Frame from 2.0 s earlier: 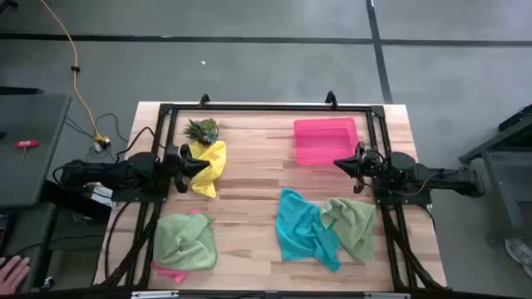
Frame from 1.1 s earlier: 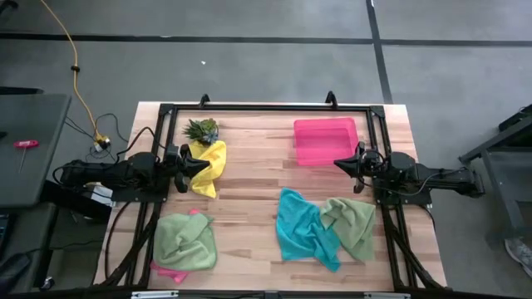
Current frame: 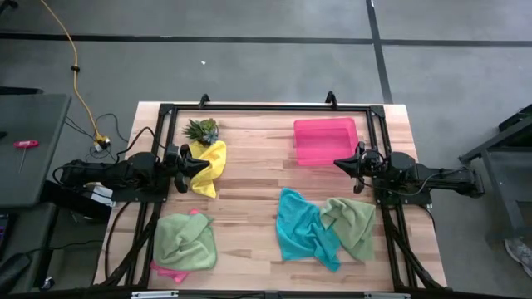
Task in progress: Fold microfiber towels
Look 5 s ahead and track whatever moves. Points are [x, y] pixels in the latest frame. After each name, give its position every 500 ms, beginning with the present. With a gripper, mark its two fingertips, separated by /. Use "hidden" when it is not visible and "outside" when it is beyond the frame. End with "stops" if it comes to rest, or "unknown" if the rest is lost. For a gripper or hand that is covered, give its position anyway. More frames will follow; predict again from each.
robot's left gripper: [210, 164]/[210, 165] [210, 164]/[210, 165] [210, 164]/[210, 165] [210, 164]/[210, 165] [210, 164]/[210, 165] [209, 159]/[209, 159] [195, 143]/[195, 143] [214, 143]/[214, 143] [220, 145]/[220, 146] stops
robot's right gripper: [333, 162]/[333, 162] [333, 162]/[333, 162] [333, 162]/[333, 162] [333, 162]/[333, 162] [353, 140]/[353, 140] [361, 125]/[361, 125] [335, 130]/[335, 130] [310, 143]/[311, 141] [292, 183]/[293, 176] [288, 196]/[289, 188] [286, 194]/[286, 192]

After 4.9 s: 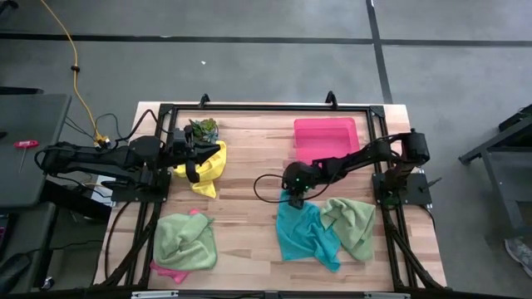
turquoise microfiber towel: [305, 230] [289, 220] [279, 209] [277, 206] [275, 203] [274, 202] [273, 203] [273, 205] [259, 170] [263, 180] [265, 185]
robot's left gripper: [221, 147]/[221, 148] [226, 150]/[226, 151] [246, 165]/[247, 170] [253, 163]/[256, 173] [254, 166]/[255, 169] [254, 168]/[255, 168] [245, 178]/[245, 178] [248, 178]/[248, 178] [262, 142]/[262, 142] [245, 195]/[245, 195] [241, 197]/[241, 197]
robot's right gripper: [286, 195]/[287, 190] [270, 183]/[270, 183] [259, 168]/[259, 168] [257, 167]/[257, 167] [257, 167]/[257, 167] [257, 167]/[257, 167] [285, 179]/[286, 171] [291, 185]/[292, 177] [298, 147]/[301, 139] [299, 150]/[302, 142] [294, 184]/[295, 177]

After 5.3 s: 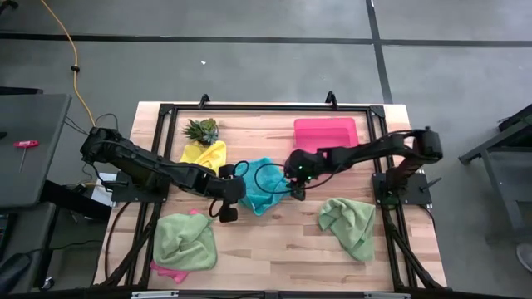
turquoise microfiber towel: [265, 185] [265, 188] [266, 189] [266, 189] [267, 189] [270, 184] [272, 178] [269, 164] [267, 160] [266, 169] [265, 182]
robot's left gripper: [243, 197]/[243, 197] [243, 194]/[243, 194] [244, 194]/[244, 194] [244, 194]/[244, 194] [244, 194]/[244, 194] [246, 195]/[246, 195] [245, 169]/[245, 169] [233, 141]/[233, 141] [228, 126]/[228, 126] [232, 147]/[232, 147] [231, 195]/[231, 195]
robot's right gripper: [287, 186]/[288, 179] [291, 204]/[291, 197] [296, 214]/[295, 206] [300, 217]/[296, 208] [300, 218]/[297, 212] [299, 214]/[299, 213] [305, 180]/[305, 180] [314, 152]/[314, 152] [313, 144]/[313, 144] [316, 152]/[316, 152] [306, 200]/[306, 200]

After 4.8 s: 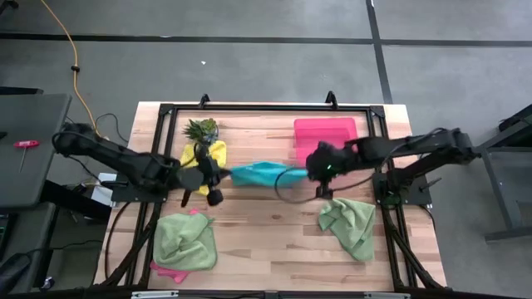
turquoise microfiber towel: [266, 174] [264, 192] [263, 210] [263, 210] [263, 205] [263, 201] stops
robot's left gripper: [232, 174]/[232, 174] [227, 221]/[227, 221] [221, 240]/[221, 240] [232, 220]/[232, 220] [233, 202]/[233, 202] [229, 192]/[229, 192] [229, 186]/[229, 186] [230, 185]/[230, 185] [229, 177]/[231, 180] [227, 163]/[232, 170] [232, 171]/[237, 177]
robot's right gripper: [308, 178]/[308, 178] [305, 228]/[305, 228] [308, 249]/[308, 249] [303, 225]/[303, 225] [304, 201]/[304, 201] [306, 196]/[306, 196] [303, 191]/[303, 191] [303, 191]/[303, 191] [301, 190]/[302, 188] [306, 178]/[311, 169] [309, 190]/[314, 184]

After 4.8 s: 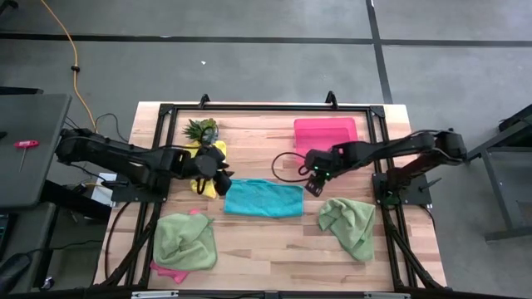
robot's left gripper: [229, 167]/[234, 173] [230, 183]/[236, 187] [224, 197]/[231, 199] [229, 200]/[234, 202] [227, 205]/[228, 205] [227, 198]/[227, 198] [228, 198]/[228, 198] stops
robot's right gripper: [310, 183]/[315, 175] [307, 190]/[312, 185] [306, 188]/[311, 183] [305, 187]/[310, 182] [305, 193]/[310, 189] [302, 189]/[302, 189] [283, 200]/[283, 200] [280, 213]/[280, 213] [302, 203]/[302, 203] [299, 211]/[299, 211] [285, 195]/[285, 195]

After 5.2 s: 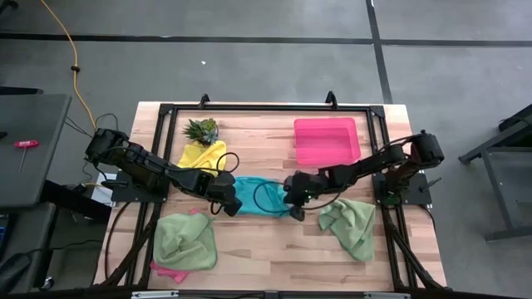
robot's right gripper: [283, 202]/[283, 202] [281, 203]/[281, 203] [278, 186]/[278, 186] [301, 201]/[301, 201] [304, 199]/[306, 199] [296, 202]/[303, 203] [289, 192]/[296, 196] [281, 202]/[284, 198] [279, 207]/[280, 196] [287, 212]/[283, 200] [308, 200]/[312, 192]

